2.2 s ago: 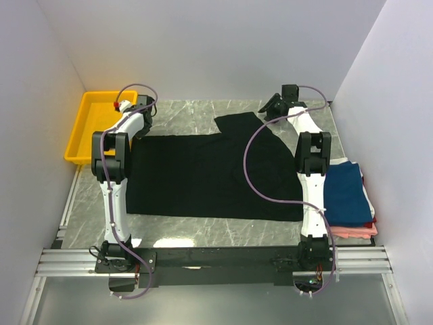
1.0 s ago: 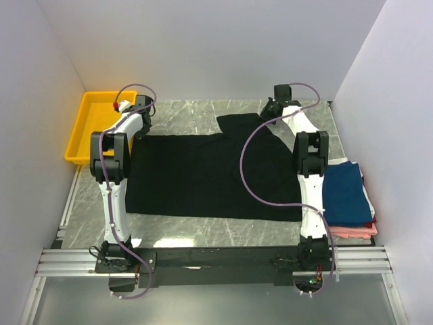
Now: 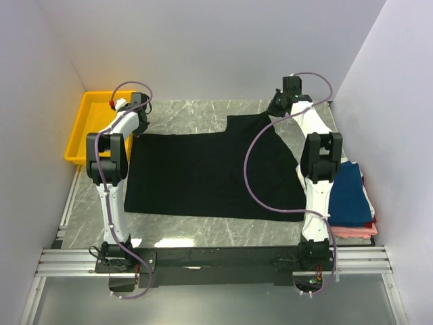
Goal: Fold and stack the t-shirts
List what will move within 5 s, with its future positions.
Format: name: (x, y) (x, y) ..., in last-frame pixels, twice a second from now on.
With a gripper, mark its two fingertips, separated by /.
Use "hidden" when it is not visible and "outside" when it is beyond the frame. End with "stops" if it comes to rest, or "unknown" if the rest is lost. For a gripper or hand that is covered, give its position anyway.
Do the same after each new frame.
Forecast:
black t-shirt: (217, 172) (217, 175) (217, 181) (216, 185) (216, 187) stops
robot's left gripper: (139, 133)/(139, 133) (137, 136)/(137, 136) (135, 150)/(135, 150) (133, 159)/(133, 159) (131, 167)/(131, 167) (131, 170)/(131, 170) (126, 175)/(130, 169) (134, 172)/(140, 165) (164, 168)/(170, 163) (221, 147)/(230, 146) (239, 158)/(248, 158)
robot's right gripper: (267, 113)/(267, 113) (272, 124)/(272, 124) (277, 151)/(277, 151) (281, 165)/(281, 165) (281, 179)/(281, 179) (279, 188)/(279, 188) (275, 191)/(282, 196) (272, 189)/(280, 194) (262, 168)/(272, 172) (273, 169)/(282, 174) (277, 176)/(286, 181)

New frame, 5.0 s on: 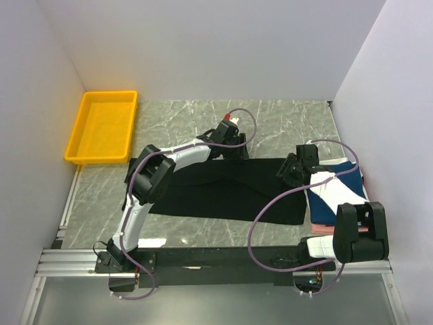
robot's left gripper: (239, 158)/(248, 158) (244, 162)/(252, 163) (248, 164)/(248, 164) (245, 164)/(245, 164) (247, 161)/(249, 161) (246, 167)/(252, 168) (247, 164)/(253, 165) (248, 165)/(253, 167) (248, 169)/(248, 169) (245, 165)/(245, 165) (236, 184)/(236, 184)
robot's right gripper: (277, 176)/(286, 181) (275, 176)/(283, 181) (278, 179)/(279, 180) (280, 178)/(280, 178) (280, 181)/(280, 181) (278, 190)/(278, 190) stops

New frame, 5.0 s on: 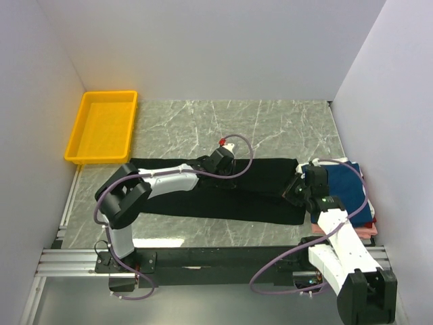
robot's left gripper: (236, 184)/(236, 184) (236, 180)/(236, 180) (225, 184)/(230, 184) (237, 170)/(240, 170) (237, 199)/(237, 199) (235, 201)/(235, 201) (232, 199)/(232, 199) (221, 190)/(221, 190) (208, 194)/(208, 194) (199, 199)/(201, 199) (195, 199)/(196, 199)
robot's right gripper: (280, 192)/(280, 192) (275, 199)/(279, 202) (274, 200)/(279, 204) (270, 192)/(274, 196) (260, 197)/(264, 200) (262, 201)/(266, 203) (259, 197)/(263, 200) (252, 203)/(256, 205) (255, 188)/(260, 190) (252, 190)/(257, 192) (247, 171)/(252, 173)

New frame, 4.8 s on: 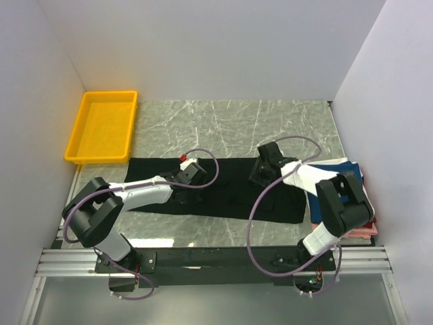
black t-shirt: (216, 188) (212, 190) (211, 189) (211, 187) (211, 187) (211, 186) (199, 175) (191, 170) (190, 169) (190, 169) (194, 170)
robot's left gripper: (194, 199)/(195, 199) (201, 205)/(202, 205) (224, 214)/(224, 214) (224, 189)/(232, 189) (226, 140)/(244, 146) (228, 148)/(244, 156) (200, 135)/(215, 130) (186, 130)/(200, 118) (178, 129)/(194, 117) (160, 150)/(176, 137) (156, 166)/(172, 154)
robot's right gripper: (249, 181)/(254, 183) (241, 162)/(246, 165) (225, 147)/(230, 149) (247, 114)/(254, 119) (269, 142)/(277, 150) (273, 161)/(282, 169) (267, 164)/(277, 172) (249, 168)/(260, 173) (215, 209)/(226, 210) (203, 236)/(214, 235) (210, 235)/(210, 235)

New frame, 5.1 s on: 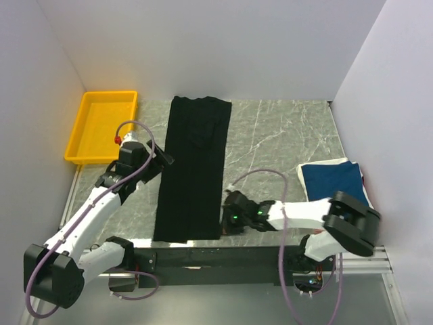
black t-shirt: (194, 170) (201, 175) (205, 177) (206, 178) (206, 179) (207, 179) (204, 163) (205, 158) (205, 154) stops
robot's left gripper: (158, 171)/(173, 159) (172, 207)/(182, 201) (170, 239)/(178, 235) (172, 254)/(182, 250) (179, 250)/(180, 249) (182, 240)/(182, 240) (177, 198)/(177, 198) (179, 176)/(179, 176) (181, 160)/(181, 160) (174, 158)/(182, 152) (176, 148)/(178, 146)
robot's right gripper: (218, 234)/(218, 234) (237, 239)/(237, 239) (240, 241)/(240, 241) (240, 242)/(240, 242) (239, 243)/(239, 243) (242, 243)/(242, 243) (236, 204)/(236, 204) (234, 178)/(234, 178) (235, 160)/(235, 160) (231, 150)/(234, 152) (234, 148)/(242, 152)

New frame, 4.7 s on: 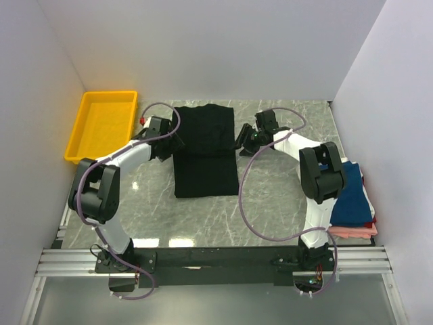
robot's left gripper: (171, 155)/(183, 146) (185, 151)/(185, 151) (193, 149)/(193, 149) (190, 149)/(190, 149) (190, 146)/(190, 146) (186, 143)/(186, 142) (175, 175)/(180, 171) (173, 193)/(180, 187) (175, 195)/(181, 190) (177, 197)/(181, 193) (183, 195)/(183, 195)
robot's right gripper: (231, 149)/(239, 154) (225, 151)/(232, 153) (219, 146)/(224, 148) (229, 142)/(233, 144) (207, 144)/(211, 146) (209, 150)/(212, 152) (218, 146)/(224, 151) (236, 186)/(244, 191) (236, 186)/(243, 190) (236, 187)/(241, 191) (238, 190)/(238, 190)

